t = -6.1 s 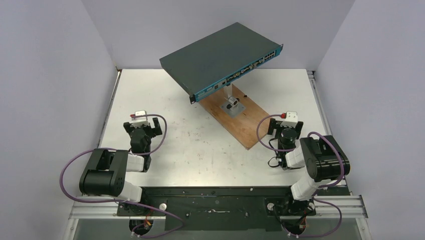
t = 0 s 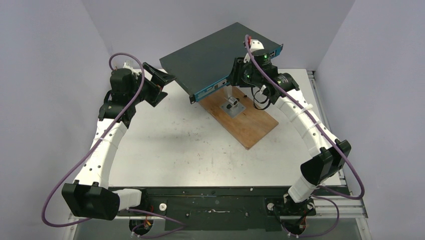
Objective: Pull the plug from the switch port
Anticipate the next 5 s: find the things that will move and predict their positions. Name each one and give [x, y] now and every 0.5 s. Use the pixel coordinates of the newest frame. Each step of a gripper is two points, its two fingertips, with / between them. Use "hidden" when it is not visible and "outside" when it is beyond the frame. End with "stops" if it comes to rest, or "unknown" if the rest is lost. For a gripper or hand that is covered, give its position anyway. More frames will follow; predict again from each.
robot's right gripper: [228, 79]/[234, 79] [223, 82]/[230, 82] [227, 81]/[235, 80] [229, 80]/[232, 80] [246, 76]/[249, 76] [234, 78]/[242, 79] [225, 77]/[232, 78] [224, 73]/[230, 73] [226, 74]/[230, 75] [227, 75]/[229, 76] [228, 77]/[229, 77]

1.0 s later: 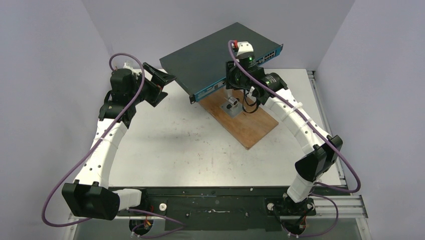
robot's right gripper: [227, 81]/[235, 80] [229, 80]/[232, 80] [246, 76]/[249, 76] [234, 78]/[242, 79] [225, 77]/[232, 78] [224, 73]/[230, 73] [226, 74]/[230, 75] [227, 75]/[229, 76] [228, 77]/[229, 77] [231, 91]/[234, 92] [236, 86]/[243, 91]

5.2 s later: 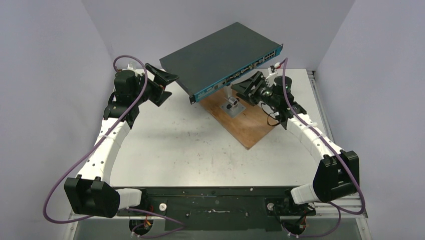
robot's right gripper: [232, 87]/[236, 93] [226, 81]/[228, 86] [227, 79]/[228, 83] [227, 79]/[228, 81] [227, 80]/[228, 81] [228, 79]/[230, 83] [229, 81]/[235, 84] [227, 77]/[235, 75] [225, 81]/[230, 79] stops

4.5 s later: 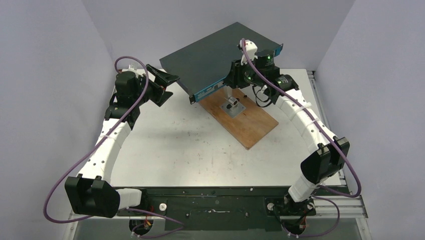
small black plug: [228, 83] [228, 83] [228, 83] [229, 91] [231, 115] [250, 133] [285, 146] [288, 147] stops
robot's right gripper: [225, 80]/[229, 79] [227, 79]/[229, 79] [228, 80]/[230, 79] [231, 83]/[232, 82] [236, 87]/[238, 86] [229, 85]/[236, 81] [226, 83]/[234, 78] [228, 94]/[239, 86] [224, 87]/[233, 78] [226, 83]/[233, 77] [226, 83]/[233, 77]

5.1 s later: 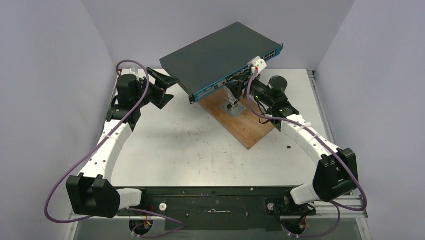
robot's left gripper: [173, 94]/[178, 80] [173, 94]/[178, 80] [174, 92]/[178, 79] [174, 89]/[178, 77] [175, 89]/[178, 78] [183, 88]/[185, 77] [184, 94]/[186, 81] [189, 90]/[190, 79] stops

